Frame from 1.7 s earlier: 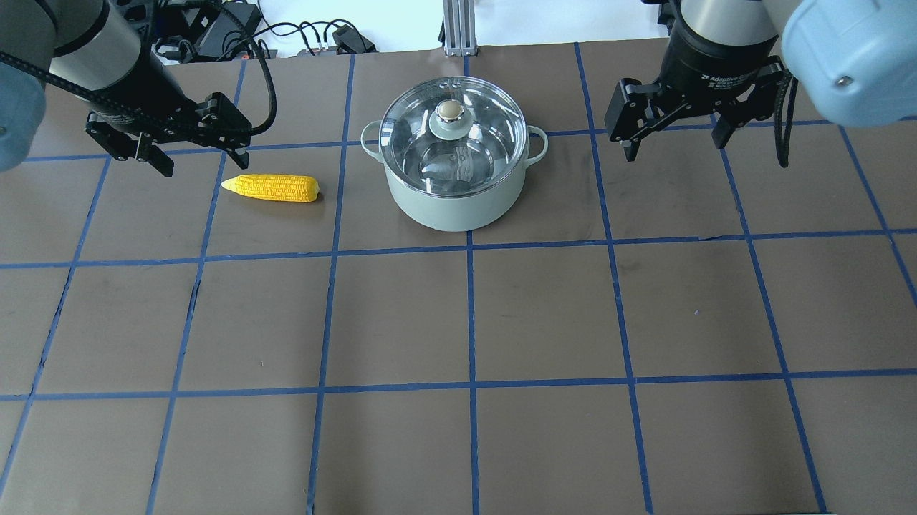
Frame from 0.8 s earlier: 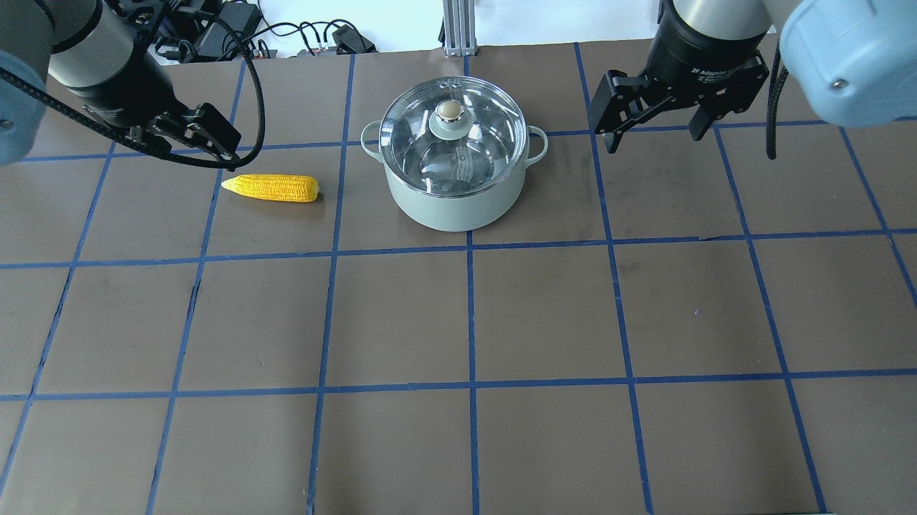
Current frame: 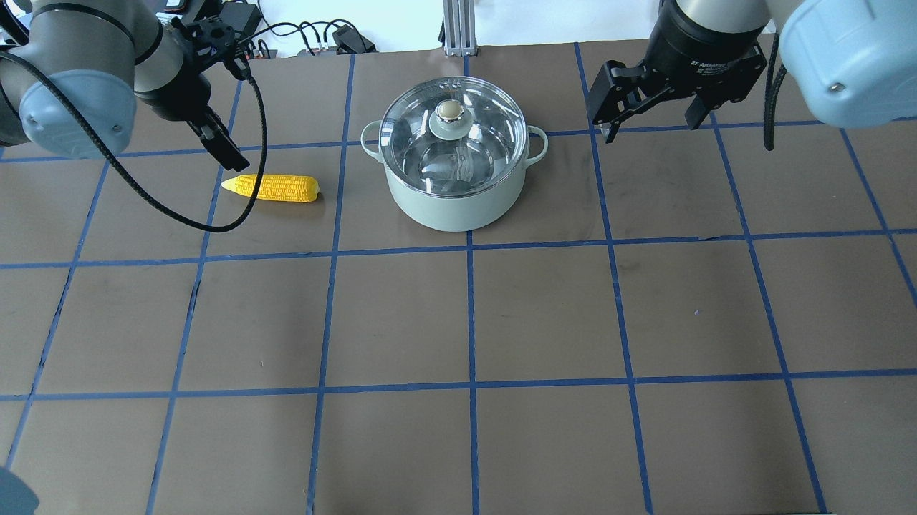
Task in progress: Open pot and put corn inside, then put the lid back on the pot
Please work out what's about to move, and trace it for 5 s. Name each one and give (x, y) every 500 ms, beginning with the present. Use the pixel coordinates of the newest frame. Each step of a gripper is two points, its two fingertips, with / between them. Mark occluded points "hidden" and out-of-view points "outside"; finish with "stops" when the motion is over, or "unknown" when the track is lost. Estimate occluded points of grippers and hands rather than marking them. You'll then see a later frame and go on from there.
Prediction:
yellow corn cob: (272, 187) (272, 187) (272, 187) (272, 187) (272, 187) (270, 187) (264, 186) (258, 185) (241, 145) (271, 111) (347, 100)
glass pot lid: (453, 136) (453, 136) (453, 136) (453, 136) (453, 136) (453, 136) (454, 136) (454, 136) (458, 128) (524, 128) (602, 146)
robot's left gripper: (215, 125)/(243, 165) (237, 135)/(248, 178) (255, 147)/(259, 189) (265, 162)/(268, 202) (270, 170)/(272, 208) (272, 174)/(273, 211) (273, 182)/(274, 208) (252, 169)/(253, 189) (241, 138)/(242, 155) (264, 105)/(267, 125) (347, 83)/(352, 104)
robot's right gripper: (609, 135)/(687, 123) (606, 125)/(683, 112) (556, 116)/(626, 108) (467, 94)/(529, 91) (423, 101)/(480, 102) (431, 111)/(485, 109) (437, 113)/(481, 112) (441, 114)/(470, 113) (440, 101)/(471, 101) (476, 96)/(512, 94) (597, 110)/(639, 107)

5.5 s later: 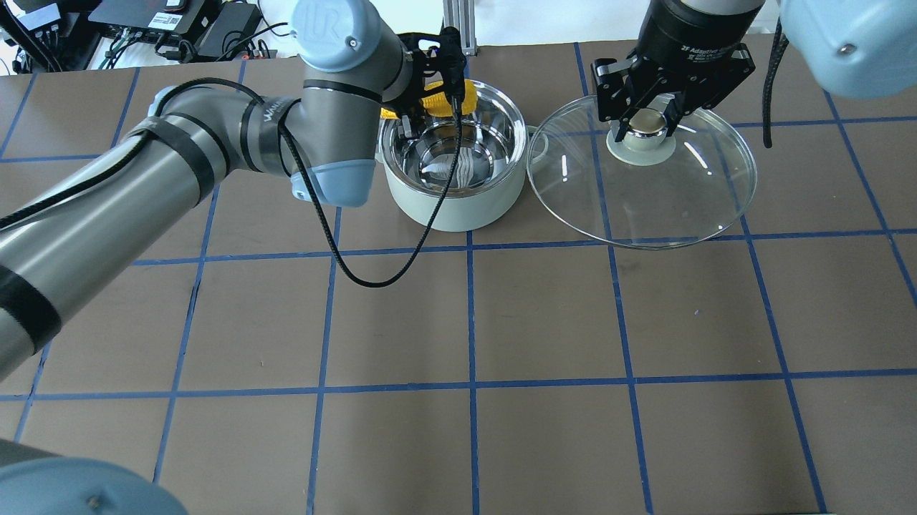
yellow corn cob: (426, 102) (438, 117) (451, 132) (463, 148) (462, 160) stops
glass pot lid: (642, 169) (641, 165) (641, 162) (640, 158) (633, 146) (597, 124) (533, 119) (466, 127) (460, 127) stops
robot's left gripper: (419, 91)/(421, 112) (459, 115)/(460, 135) (458, 123)/(461, 143) (450, 98)/(462, 148) (427, 83)/(445, 136) (338, 83)/(372, 128) (283, 110)/(333, 140) (206, 145)/(272, 156) (187, 166)/(260, 168) (222, 190)/(293, 189) (231, 193)/(303, 194)
robot's right gripper: (619, 133)/(662, 129) (621, 135)/(664, 130) (620, 130)/(663, 125) (619, 124)/(661, 119) (618, 118)/(660, 113) (591, 88)/(631, 83) (509, 93)/(543, 90) (455, 100)/(486, 99) (442, 105)/(472, 106) stops

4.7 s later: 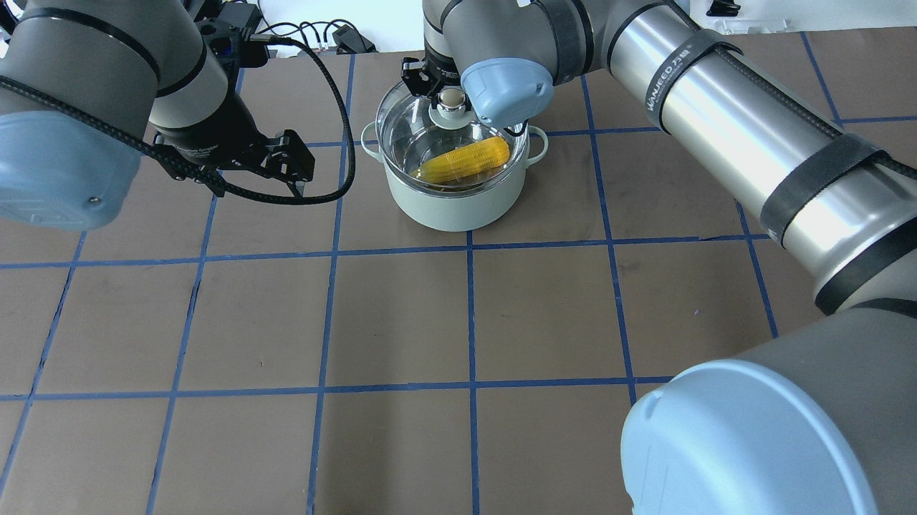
robot's left gripper: (230, 192)/(301, 193) (232, 194)/(304, 195) (239, 210)/(309, 212) stops

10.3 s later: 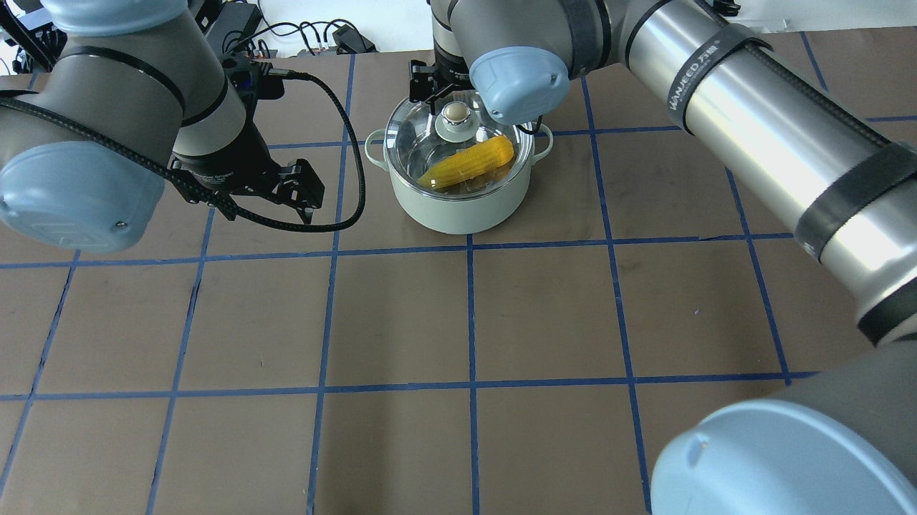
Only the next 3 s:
robot's right gripper: (448, 111)/(508, 105) (522, 107)/(593, 100) (589, 130)/(672, 122) (600, 155)/(685, 146) (587, 128)/(668, 121) (598, 113)/(678, 104) (604, 115)/(683, 104)

